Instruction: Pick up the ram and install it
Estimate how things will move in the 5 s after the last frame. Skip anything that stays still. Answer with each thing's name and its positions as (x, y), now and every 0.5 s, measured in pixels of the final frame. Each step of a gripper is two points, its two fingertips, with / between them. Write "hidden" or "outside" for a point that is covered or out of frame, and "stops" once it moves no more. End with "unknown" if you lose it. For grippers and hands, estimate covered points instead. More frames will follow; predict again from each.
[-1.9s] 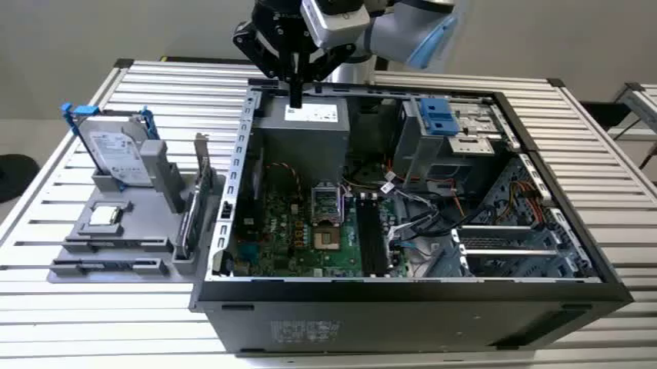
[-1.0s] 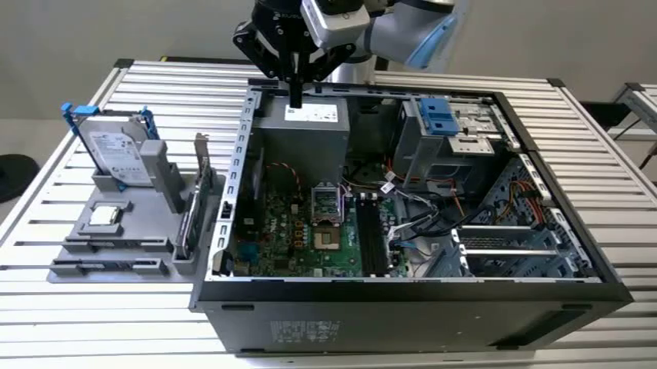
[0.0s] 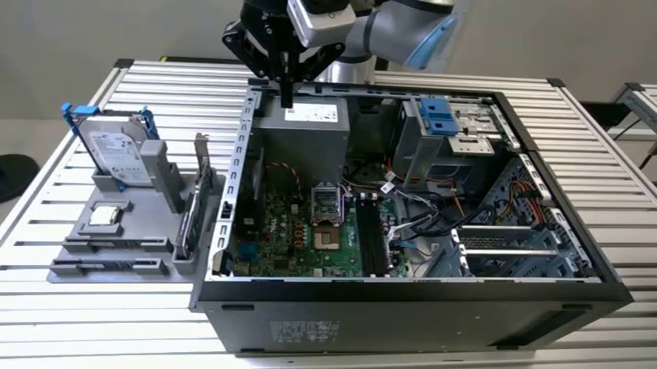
gripper: (289, 102)/(289, 102) (280, 102)/(280, 102) (273, 102)/(273, 102) (267, 102)/(267, 102) (262, 102)/(262, 102) (257, 102)/(257, 102) (253, 102)/(253, 102) (248, 102)/(248, 102) (245, 101)/(245, 101) (241, 101)/(241, 101) (237, 101)/(237, 101)

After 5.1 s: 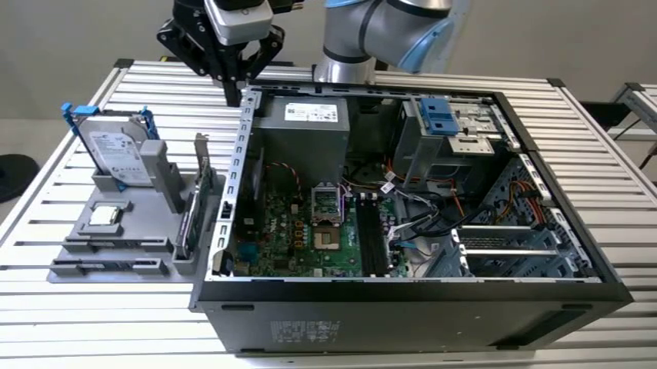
gripper: (236, 101)/(236, 101) (232, 101)/(232, 101) (227, 101)/(227, 101) (223, 101)/(223, 101) (218, 101)/(218, 101) (214, 101)/(214, 101) (208, 101)/(208, 101) (201, 101)/(201, 101) (194, 101)/(194, 101) (188, 100)/(188, 100) (181, 100)/(181, 100)

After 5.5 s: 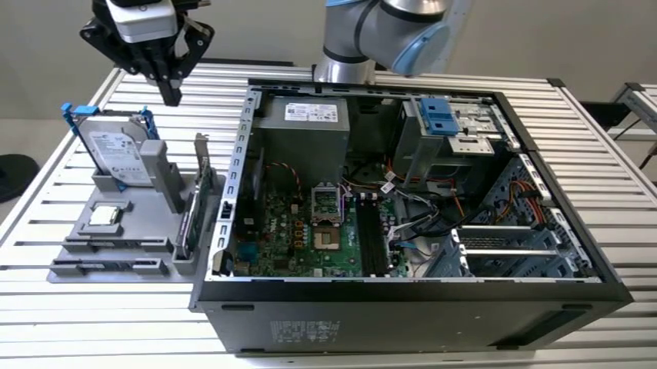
gripper: (175, 100)/(175, 100) (168, 100)/(168, 100) (160, 100)/(160, 100) (152, 100)/(152, 100) (144, 100)/(144, 100) (136, 100)/(136, 100) (129, 100)/(129, 100) (121, 99)/(121, 99) (113, 99)/(113, 99) (104, 99)/(104, 99) (96, 99)/(96, 99)

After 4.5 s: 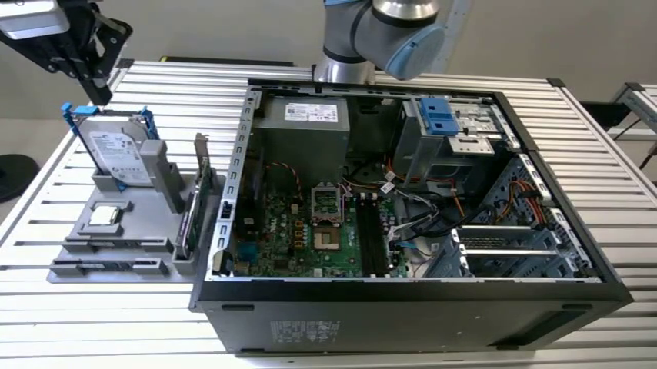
gripper: (104, 99)/(104, 99) (96, 99)/(96, 99) (88, 99)/(88, 99) (82, 99)/(82, 99) (82, 99)/(82, 99) (82, 99)/(82, 99) (80, 101)/(80, 101) (77, 105)/(77, 105) (74, 110)/(74, 110) (71, 114)/(71, 114) (68, 118)/(68, 118)

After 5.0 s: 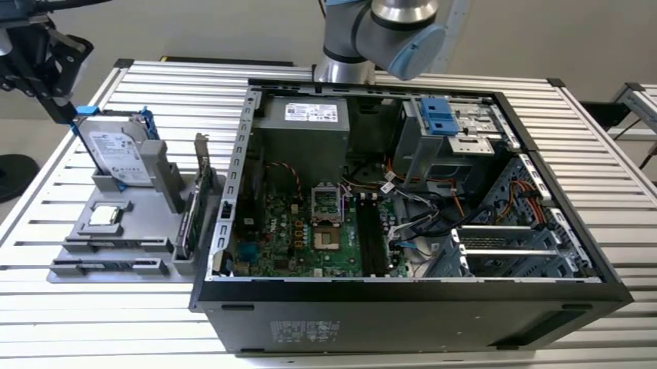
gripper: (68, 118)/(68, 118) (65, 122)/(65, 122) (62, 127)/(62, 127) (60, 131)/(60, 131) (58, 135)/(58, 135) (56, 139)/(56, 139) (55, 144)/(55, 144) (55, 148)/(55, 148) stops

